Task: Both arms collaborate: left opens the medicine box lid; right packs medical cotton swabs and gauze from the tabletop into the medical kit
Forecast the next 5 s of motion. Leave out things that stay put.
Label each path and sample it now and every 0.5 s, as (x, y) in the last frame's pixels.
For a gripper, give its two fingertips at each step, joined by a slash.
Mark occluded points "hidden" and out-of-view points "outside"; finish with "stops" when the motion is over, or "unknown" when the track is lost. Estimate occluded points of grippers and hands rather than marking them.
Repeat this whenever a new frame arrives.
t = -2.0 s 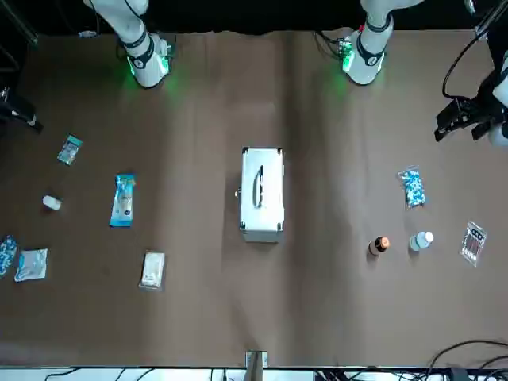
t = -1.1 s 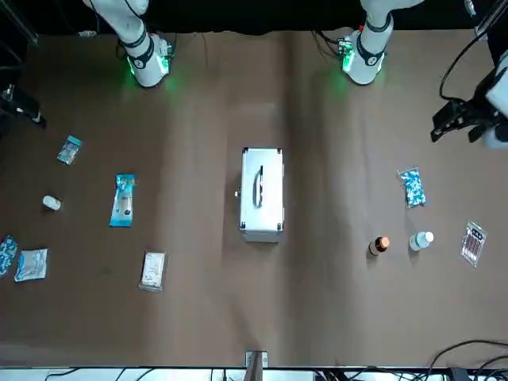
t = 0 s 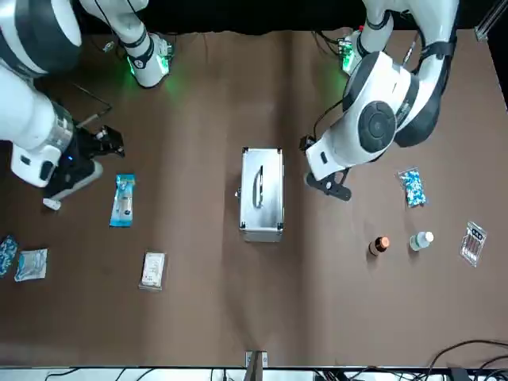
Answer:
left gripper: (123, 156)/(97, 170) (150, 166)/(135, 192) (179, 172)/(170, 208) (196, 185)/(194, 221) (210, 195)/(212, 228) (222, 187)/(223, 217) (233, 176)/(234, 204) (237, 174)/(238, 198) (240, 177)/(239, 197) (241, 180)/(240, 196) (241, 182)/(240, 195)
right gripper: (305, 156)/(333, 160) (273, 166)/(299, 169) (253, 176)/(279, 178) (250, 180)/(274, 182) (250, 183)/(272, 185) (252, 185)/(269, 185) (255, 186)/(265, 186) stops

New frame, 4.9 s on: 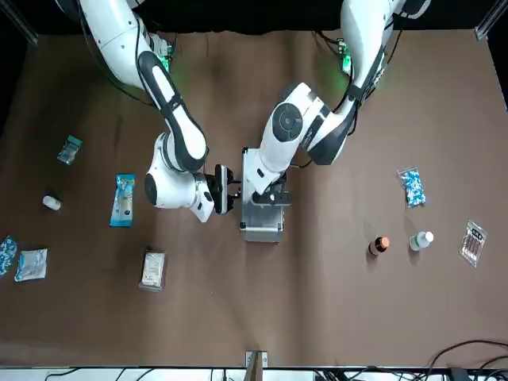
silver medicine box with hinged lid: (262, 194) (263, 193) (264, 191) (266, 190) (266, 190) (267, 189) (268, 189) (271, 189) stops
left gripper: (241, 182)/(240, 195) (241, 183)/(240, 195) (241, 183)/(240, 195) (241, 183)/(240, 195) (241, 183)/(240, 195) (241, 183)/(240, 195) (241, 183)/(240, 195) (241, 182)/(241, 195) (241, 178)/(241, 198) (241, 172)/(241, 201) (240, 171)/(240, 204)
right gripper: (257, 187)/(264, 187) (259, 184)/(266, 184) (267, 181)/(273, 181) (275, 180)/(282, 180) (280, 180)/(286, 180) (288, 181)/(294, 181) (292, 182)/(298, 182) (298, 187)/(307, 188) (312, 195)/(327, 196) (328, 203)/(350, 204) (351, 202)/(380, 202)

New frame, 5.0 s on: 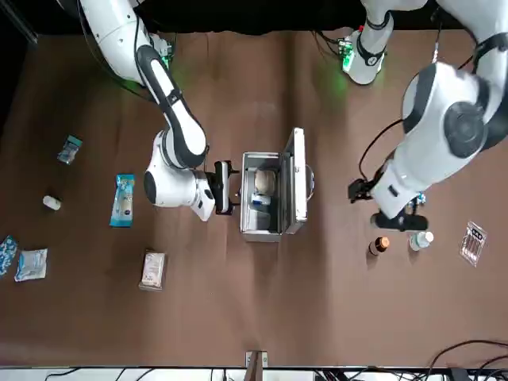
left gripper: (240, 171)/(240, 204) (198, 180)/(197, 216) (157, 185)/(153, 224) (126, 188)/(117, 225) (110, 190)/(93, 216) (94, 191)/(68, 206) (78, 184)/(47, 191) (66, 167)/(31, 172) (64, 157)/(28, 161) (56, 155)/(20, 158) (53, 153)/(17, 156)
right gripper: (351, 202)/(380, 202) (387, 175)/(421, 175) (413, 155)/(450, 155) (423, 150)/(461, 151) (424, 153)/(461, 153) (425, 156)/(462, 156) (425, 157)/(462, 157) stops

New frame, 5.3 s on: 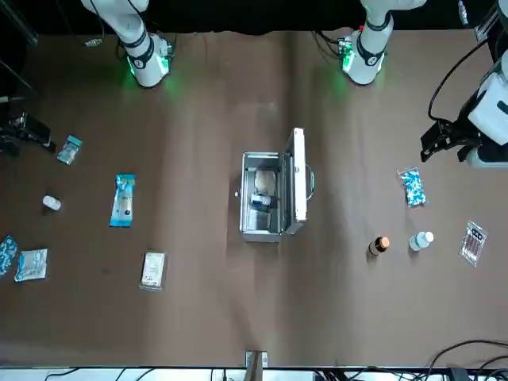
long blue cotton swab packet: (122, 201) (122, 201) (122, 201) (122, 201) (122, 201) (122, 201) (122, 201) (124, 202) (130, 206) (143, 209) (175, 208)
left gripper: (54, 152)/(17, 156) (54, 149)/(17, 153) (63, 153)/(28, 156) (91, 173)/(59, 176) (119, 188)/(89, 192) (134, 195)/(109, 197) (135, 195)/(113, 196) (135, 197)/(123, 198) (139, 204)/(130, 204) (152, 209)/(142, 209) (186, 207)/(175, 207)

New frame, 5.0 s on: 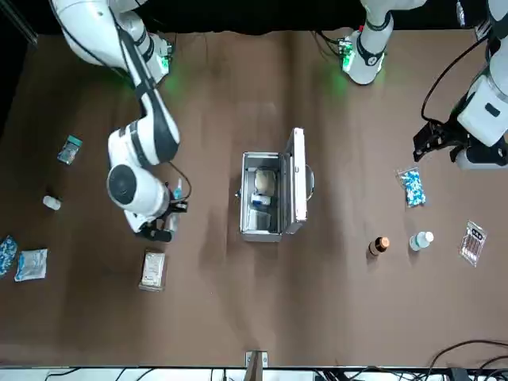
long blue cotton swab packet: (175, 208) (217, 198) (247, 202) (264, 207) stops
left gripper: (186, 207)/(175, 207) (226, 193)/(217, 193) (254, 191)/(244, 191) (265, 186)/(248, 186) (263, 181)/(240, 182) (203, 224)/(174, 222) (171, 246)/(143, 244) (164, 257)/(139, 255) (164, 264)/(146, 262) (163, 267)/(149, 264) (162, 267)/(151, 265)

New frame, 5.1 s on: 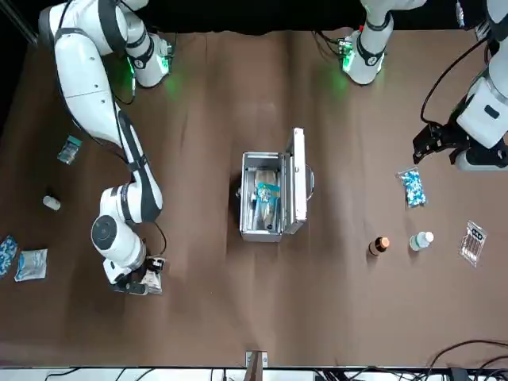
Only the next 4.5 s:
white gauze packet: (152, 275) (186, 257) (227, 224) (249, 206) (255, 211) (255, 215) stops
left gripper: (162, 268)/(152, 265) (195, 248)/(185, 246) (236, 216)/(227, 214) (260, 196)/(250, 195) (268, 193)/(249, 191) (245, 208)/(220, 206) (154, 228)/(117, 225) (101, 207)/(65, 205) (64, 182)/(30, 180) (57, 164)/(20, 161)

